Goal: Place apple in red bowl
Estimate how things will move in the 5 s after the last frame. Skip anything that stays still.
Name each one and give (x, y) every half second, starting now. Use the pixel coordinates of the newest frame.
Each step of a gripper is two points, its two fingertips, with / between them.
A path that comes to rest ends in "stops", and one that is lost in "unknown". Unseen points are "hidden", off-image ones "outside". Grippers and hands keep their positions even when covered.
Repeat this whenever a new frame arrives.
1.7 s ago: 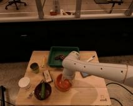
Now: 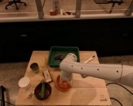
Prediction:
red apple: (65, 85) (64, 83) (64, 82) (65, 82) (66, 81) stops
robot's right gripper: (65, 85)/(63, 84) (69, 85)/(60, 82) (72, 85)/(57, 80) (71, 83)/(57, 78) (71, 82)/(57, 77) (71, 81)/(57, 76) (72, 81)/(57, 76) stops

